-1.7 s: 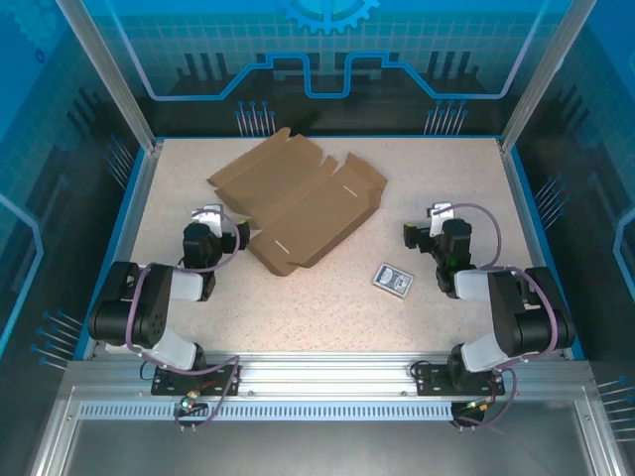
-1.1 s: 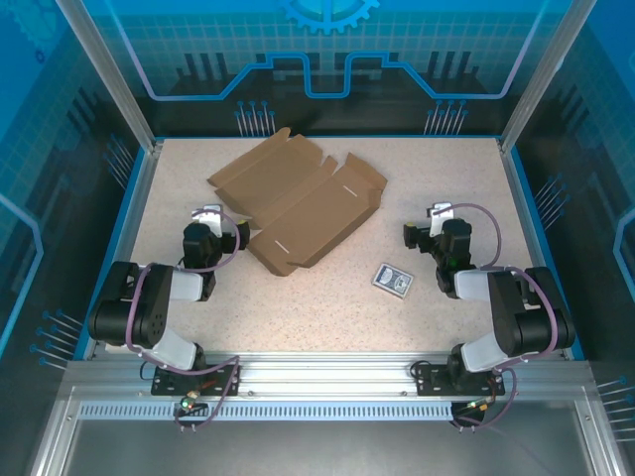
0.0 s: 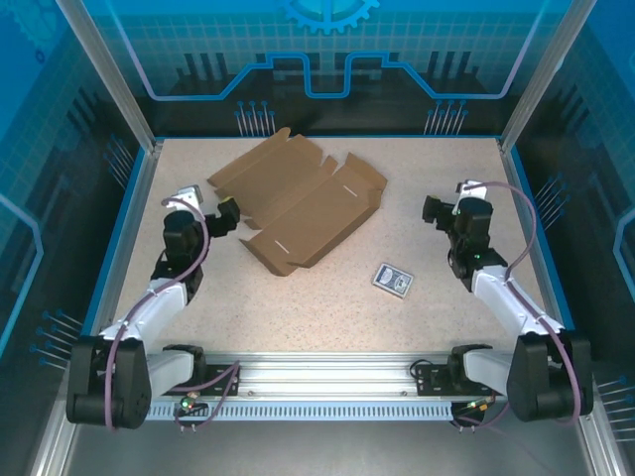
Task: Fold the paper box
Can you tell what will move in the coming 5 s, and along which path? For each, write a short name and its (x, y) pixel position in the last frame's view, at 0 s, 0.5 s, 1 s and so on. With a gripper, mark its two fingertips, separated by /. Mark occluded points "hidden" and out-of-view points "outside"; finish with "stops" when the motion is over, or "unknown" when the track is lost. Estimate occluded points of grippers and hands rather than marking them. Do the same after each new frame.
brown cardboard box: (300, 201) (300, 201) (299, 200) (299, 197) (298, 194) (302, 183) (303, 185) (296, 190) (290, 192) (296, 186) (313, 184)
robot's left gripper: (196, 207)/(229, 200) (250, 229)/(278, 225) (246, 234)/(274, 229) (245, 234)/(274, 229) (242, 229)/(271, 224) (232, 172)/(264, 177) (239, 104)/(273, 140) (261, 114)/(279, 146) (275, 138)/(276, 141) (255, 133)/(256, 134) (251, 138)/(252, 139)
robot's right gripper: (435, 199)/(472, 206) (364, 225)/(392, 224) (352, 224)/(372, 228) (349, 222)/(360, 226) (358, 202)/(359, 203) (370, 162)/(370, 162) (361, 153)/(361, 153) (355, 164)/(355, 163) (354, 163)/(354, 162) (356, 161)/(363, 147) (369, 161)/(378, 139)

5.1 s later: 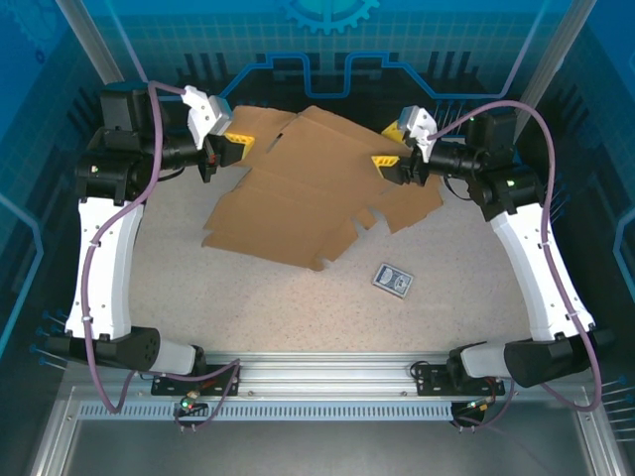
brown cardboard box: (316, 185) (316, 183) (312, 187) (307, 190) (307, 193) (306, 198) (309, 205) (316, 219) (326, 220) (329, 233) (330, 230)
robot's left gripper: (252, 139)/(252, 140) (253, 136)/(254, 137) (254, 136)/(255, 137) (250, 135)/(251, 136) (251, 135)/(252, 135) (252, 137)/(253, 137) (257, 144)/(257, 144) (261, 148)/(263, 148) (239, 150)/(252, 150) (274, 197)/(286, 197) (316, 236)/(327, 239)
robot's right gripper: (374, 159)/(383, 137) (373, 151)/(378, 140) (372, 142)/(375, 135) (362, 136)/(364, 134) (358, 138)/(358, 137) (354, 142)/(354, 142) (360, 149)/(360, 148) (364, 160)/(364, 160) (369, 177)/(370, 177) stops

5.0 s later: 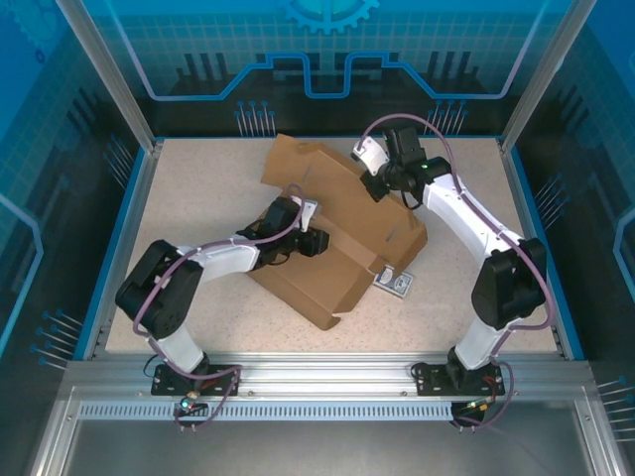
brown cardboard box: (330, 230) (330, 230) (330, 231) (330, 234) (328, 238) (327, 238) (326, 236) (320, 236) (318, 235) (322, 233) (325, 231)
robot's left gripper: (316, 236)/(327, 239) (319, 238)/(330, 241) (325, 235)/(334, 238) (330, 234)/(335, 236) (331, 235)/(334, 236) (330, 235)/(334, 236) (329, 234)/(333, 236) (325, 233)/(329, 234) (317, 234)/(326, 236) (263, 211)/(280, 211) (243, 214)/(271, 208)
robot's right gripper: (365, 178)/(365, 178) (362, 179)/(362, 179) (360, 180)/(360, 179) (359, 181)/(359, 181) (344, 189)/(345, 189) (343, 193)/(343, 192) (355, 182)/(356, 182) (332, 194)/(333, 194) (336, 185)/(337, 185) (338, 179)/(338, 178) (344, 175)/(344, 174)

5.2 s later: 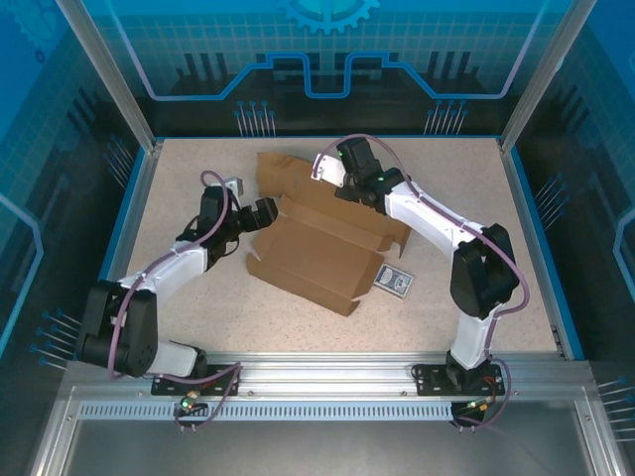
robot's left gripper: (242, 214)/(271, 206) (253, 214)/(281, 212) (263, 207)/(287, 206) (278, 209)/(294, 208) (287, 210)/(300, 210) (288, 215)/(303, 214) (273, 203)/(290, 202) (269, 174)/(287, 174) (277, 169)/(292, 168) (290, 176)/(302, 175) (285, 178)/(299, 176)

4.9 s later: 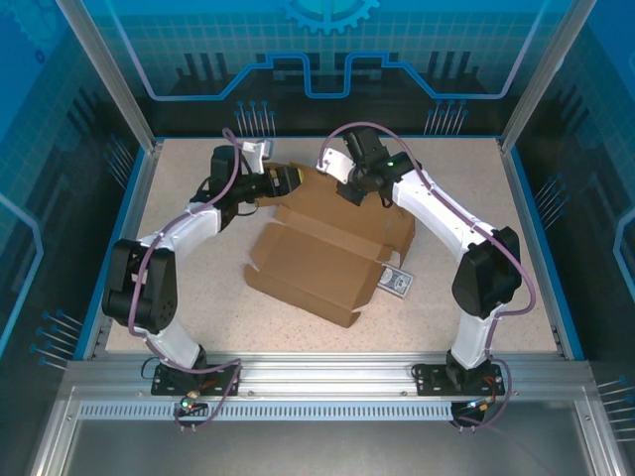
brown cardboard box: (328, 241) (328, 236) (325, 238) (325, 240) (327, 229) stops
robot's left gripper: (289, 177)/(302, 175) (260, 182)/(279, 178) (223, 189)/(244, 178) (223, 189)/(243, 177) (219, 184)/(238, 172) (218, 180)/(236, 167) (228, 176)/(245, 164) (247, 193)/(262, 183) (243, 192)/(259, 182) (248, 200)/(263, 190) (260, 204)/(274, 193)

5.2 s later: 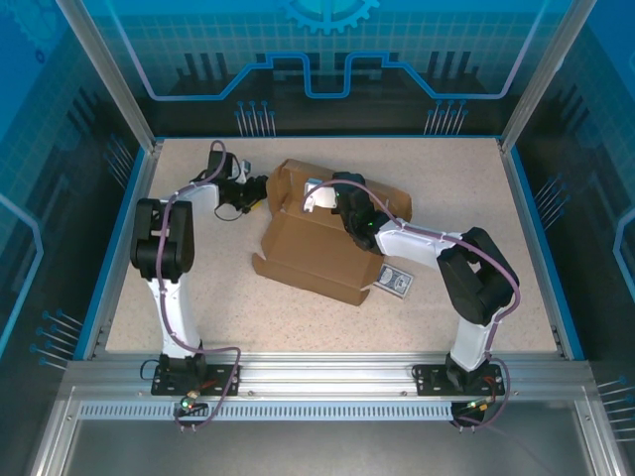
brown cardboard box: (330, 231) (328, 232) (329, 232) (329, 232) (330, 232) (330, 233) (331, 235) (331, 235) (332, 237) (333, 240) (331, 245)
robot's left gripper: (262, 202)/(275, 192) (240, 210)/(257, 199) (252, 229)/(265, 221) (268, 229)/(275, 225) (269, 238)/(274, 235) (266, 234)/(273, 229) (240, 212)/(249, 204) (249, 182)/(259, 174) (270, 188)/(280, 183) (275, 200)/(285, 195) (273, 201)/(285, 197)
robot's right gripper: (338, 176)/(338, 175) (338, 177)/(338, 177) (342, 173)/(342, 172) (346, 177)/(346, 177) (349, 175)/(349, 175) (350, 183)/(350, 183) (351, 182)/(351, 182) (350, 181)/(350, 180) (349, 179)/(349, 179) (345, 179)/(345, 179) (342, 178)/(342, 178)

